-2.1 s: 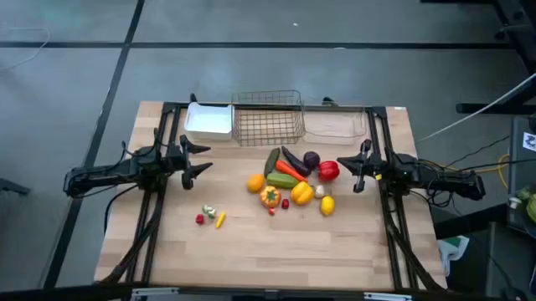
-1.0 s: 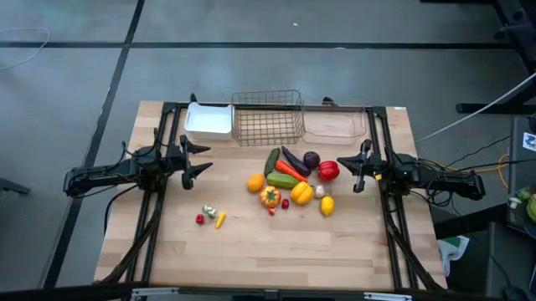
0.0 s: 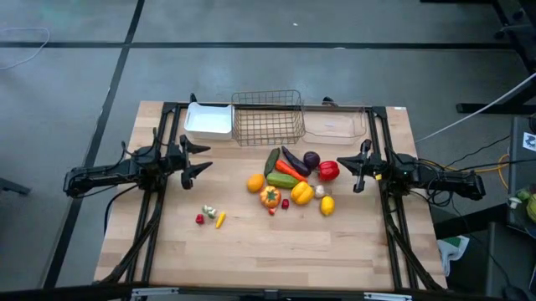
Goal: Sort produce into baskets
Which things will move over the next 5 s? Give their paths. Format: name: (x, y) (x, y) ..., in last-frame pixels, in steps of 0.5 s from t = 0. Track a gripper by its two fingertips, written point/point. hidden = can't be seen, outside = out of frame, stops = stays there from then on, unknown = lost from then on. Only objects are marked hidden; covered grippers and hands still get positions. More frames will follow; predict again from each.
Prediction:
robot's left gripper: (211, 149)/(212, 163) (211, 150)/(212, 162) (211, 150)/(212, 162) (207, 145)/(208, 157) (211, 167)/(212, 179) (201, 198)/(205, 209) (197, 202)/(205, 211) (200, 203)/(209, 213) (201, 204)/(209, 213) (205, 206)/(209, 211) (210, 204)/(213, 207)

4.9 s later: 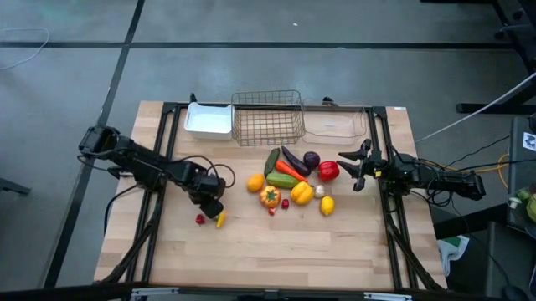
robot's left gripper: (207, 206)/(210, 209) (227, 186)/(230, 189) (227, 145)/(230, 149) (211, 108)/(215, 111) (214, 115)/(217, 117) (215, 117)/(218, 121) (212, 115)/(219, 122) (212, 106)/(218, 113) (211, 118)/(216, 126) (219, 145)/(222, 154) (211, 179)/(214, 189)

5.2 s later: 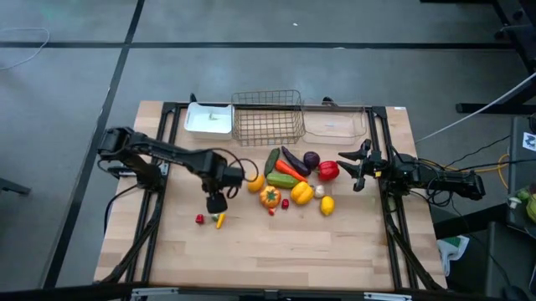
robot's left gripper: (214, 190)/(216, 201) (217, 207)/(220, 217) (214, 209)/(219, 218) (212, 212)/(219, 219) (212, 212)/(219, 219) (211, 213)/(219, 220) (213, 214)/(217, 218) (220, 206)/(223, 209) (224, 155)/(228, 158) (216, 115)/(220, 116) (217, 117)/(222, 118)

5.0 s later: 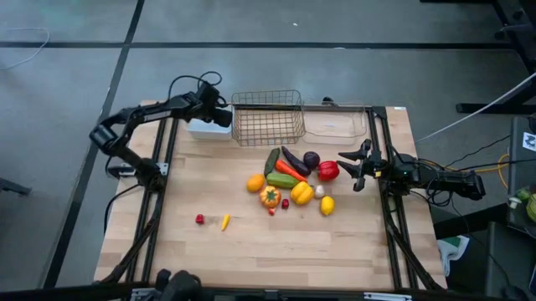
robot's left gripper: (217, 117)/(222, 118) (215, 119)/(219, 120) (213, 118)/(221, 120) (213, 114)/(222, 118) (209, 124)/(217, 129) (213, 163)/(221, 169) (227, 198)/(234, 206) (224, 215)/(231, 224) (224, 216)/(230, 225) (225, 218)/(229, 223) (229, 218)/(231, 221)

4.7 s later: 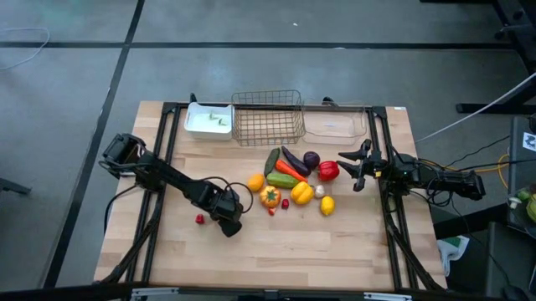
yellow baby corn: hidden hidden hidden (240, 158) hidden hidden hidden hidden (213, 121) stops
robot's left gripper: (226, 219)/(229, 222) (235, 215)/(237, 218) (243, 190)/(245, 193) (237, 139)/(239, 141) (215, 109)/(218, 110) (214, 117)/(217, 118) (211, 117)/(217, 121) (210, 116)/(219, 121) stops
robot's right gripper: (337, 161)/(338, 154) (337, 161)/(338, 154) (337, 161)/(338, 154) (337, 161)/(338, 154) (337, 161)/(338, 154) (337, 161)/(338, 154) (337, 161)/(338, 154) (337, 161)/(338, 154) (343, 155)/(344, 149) (338, 155)/(341, 144) (331, 169)/(335, 154)

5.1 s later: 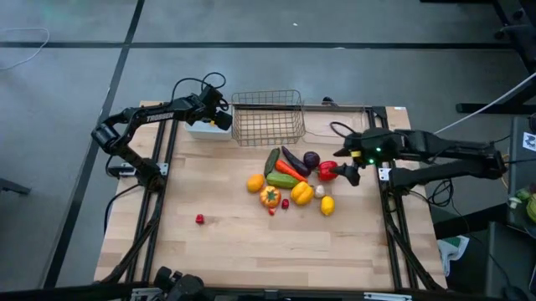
yellow lemon: (327, 206) (327, 206) (327, 206) (327, 206) (327, 206) (327, 206) (328, 204) (329, 189) (329, 148) (331, 126) (329, 123)
robot's right gripper: (329, 170)/(334, 156) (326, 191)/(338, 184) (324, 198)/(338, 192) (320, 206)/(335, 200) (319, 209)/(333, 203) (320, 210)/(333, 205) (323, 213)/(333, 208) (323, 192)/(334, 186) (321, 150)/(331, 145) (326, 122)/(336, 117) (325, 121)/(335, 116)

